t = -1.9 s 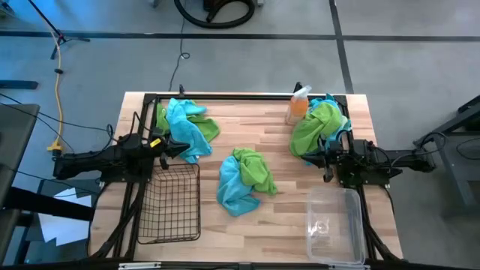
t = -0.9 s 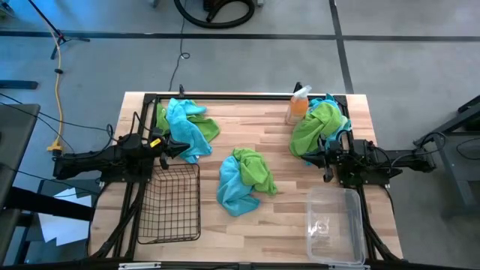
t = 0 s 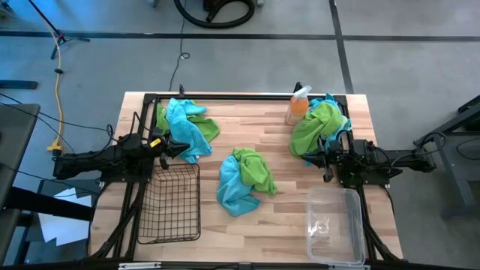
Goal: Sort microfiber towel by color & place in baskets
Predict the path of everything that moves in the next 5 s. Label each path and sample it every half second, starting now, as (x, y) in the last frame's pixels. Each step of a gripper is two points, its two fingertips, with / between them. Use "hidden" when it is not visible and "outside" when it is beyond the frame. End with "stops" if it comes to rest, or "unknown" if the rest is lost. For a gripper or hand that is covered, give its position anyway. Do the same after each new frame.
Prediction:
green microfiber towel: (314, 129) (314, 129) (314, 129) (314, 129) (314, 129) (314, 129) (314, 129) (314, 130) (312, 132) (305, 132) (293, 132)
robot's left gripper: (190, 147)/(190, 147) (190, 147)/(190, 147) (190, 147)/(190, 147) (190, 147)/(190, 147) (190, 147)/(190, 147) (190, 147)/(190, 147) (190, 146)/(190, 146) (190, 146)/(190, 146) (190, 146)/(190, 146) (186, 138)/(186, 138) (179, 132)/(179, 132)
robot's right gripper: (301, 157)/(301, 157) (301, 157)/(301, 157) (311, 147)/(311, 147) (320, 119)/(320, 117) (307, 132)/(318, 132) (314, 128)/(325, 132) (313, 126)/(325, 129) (316, 130)/(326, 133) (320, 129)/(320, 130) (317, 123)/(318, 123) (305, 119)/(305, 119)

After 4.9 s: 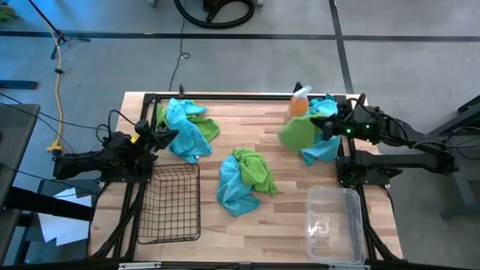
green microfiber towel: (300, 132) (263, 130) (257, 125) (248, 135) (240, 135) (239, 136) (236, 135) (217, 133) (194, 149) (174, 178) (163, 199)
robot's left gripper: (179, 132)/(179, 132) (175, 126)/(175, 126) (203, 116)/(203, 117) (227, 108)/(228, 120) (240, 120)/(240, 134) (245, 125)/(245, 134) (245, 127)/(245, 127) (222, 123)/(222, 123) (190, 165)/(190, 165) (171, 191)/(171, 191) (178, 198)/(178, 198)
robot's right gripper: (309, 119)/(309, 119) (277, 118)/(277, 118) (274, 114)/(274, 114) (257, 124)/(257, 124) (242, 125)/(242, 125) (242, 129)/(242, 128) (242, 132)/(241, 124) (267, 123)/(268, 110) (272, 113)/(275, 101) (272, 109)/(276, 97) (279, 109)/(283, 98)

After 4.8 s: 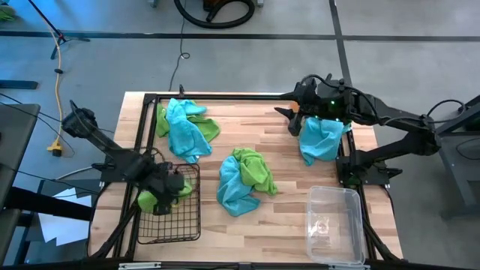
green microfiber towel: (161, 196) (166, 204) (172, 209) (175, 209) stops
robot's left gripper: (173, 194)/(173, 194) (183, 207)/(183, 208) (181, 205)/(182, 213) (175, 207)/(175, 221) (200, 151)/(202, 163) (219, 102)/(223, 115) (222, 111)/(223, 124) (217, 114)/(218, 127) (214, 114)/(215, 127) (214, 114)/(215, 127) (206, 111)/(208, 124)
robot's right gripper: (275, 109)/(280, 98) (280, 112)/(283, 100) (280, 113)/(283, 102) (279, 113)/(283, 102) (279, 113)/(283, 102) (272, 118)/(274, 107) (264, 128)/(265, 119) (250, 163)/(249, 153) (251, 178)/(252, 168) (253, 172)/(253, 171) (254, 159)/(254, 159)

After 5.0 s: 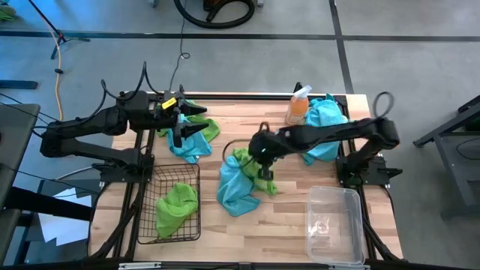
green microfiber towel: (255, 169) (255, 154) (251, 140) (253, 140) (256, 139) (258, 139) (260, 139) (259, 139) (256, 140) (224, 132) (191, 140)
robot's left gripper: (206, 111)/(208, 124) (206, 109)/(208, 122) (218, 116)/(221, 129) (236, 125)/(238, 139) (241, 127)/(245, 143) (259, 131)/(261, 147) (266, 130)/(269, 144) (268, 136)/(268, 136) (260, 134)/(260, 134) (227, 119)/(227, 119) (192, 125)/(192, 125)
robot's right gripper: (254, 159)/(254, 159) (266, 131)/(266, 131) (262, 119)/(262, 119) (261, 118)/(261, 118) (261, 118)/(261, 118) (261, 118)/(261, 118) (260, 118)/(260, 118) (260, 119)/(260, 119) (273, 117)/(274, 110) (297, 117)/(302, 103) (292, 119)/(297, 105)

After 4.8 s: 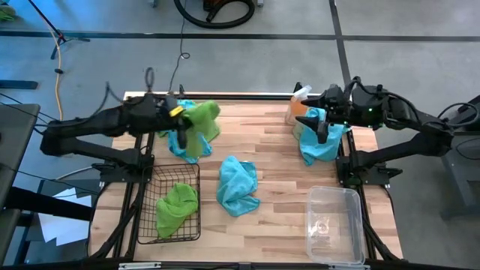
green microfiber towel: (199, 125) (180, 163) (182, 174) (183, 185) (180, 193) (177, 200) (175, 204) stops
robot's left gripper: (203, 116)/(203, 116) (184, 161)/(184, 161) (183, 184)/(183, 184) (184, 192)/(184, 192) (167, 204)/(167, 204) (174, 207)/(174, 207) (178, 211)/(178, 213) (175, 216)/(173, 226) (171, 207)/(169, 217) (183, 188)/(183, 198) (188, 122)/(195, 128)
robot's right gripper: (295, 118)/(300, 104) (288, 121)/(293, 107) (284, 121)/(290, 108) (282, 123)/(288, 109) (282, 121)/(288, 108) (284, 123)/(290, 109) stops

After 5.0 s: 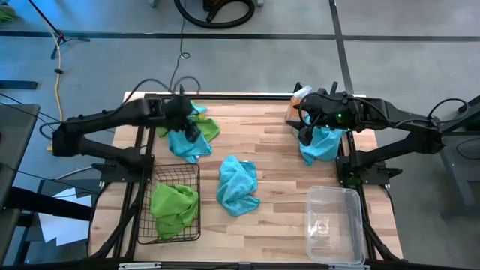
blue microfiber towel: (186, 127) (186, 127) (186, 127) (186, 127) (186, 126) (177, 110) (171, 94) (203, 94) (241, 120) (250, 136) (246, 136)
robot's left gripper: (188, 122)/(195, 128) (170, 124)/(179, 125) (169, 121)/(178, 120) (171, 124)/(178, 123) (174, 120)/(174, 120) (168, 94)/(168, 94) (159, 73)/(159, 73) (194, 74)/(194, 74) (238, 109)/(238, 109) (242, 124)/(242, 124) (242, 124)/(242, 124)
robot's right gripper: (286, 122)/(293, 108) (287, 121)/(294, 107) (287, 121)/(294, 107) (287, 121)/(294, 107) (287, 121)/(294, 107) (287, 120)/(294, 106) (287, 120)/(294, 106) (287, 120)/(294, 106) (284, 120)/(291, 106) (258, 136)/(260, 118) (250, 136)/(252, 119)

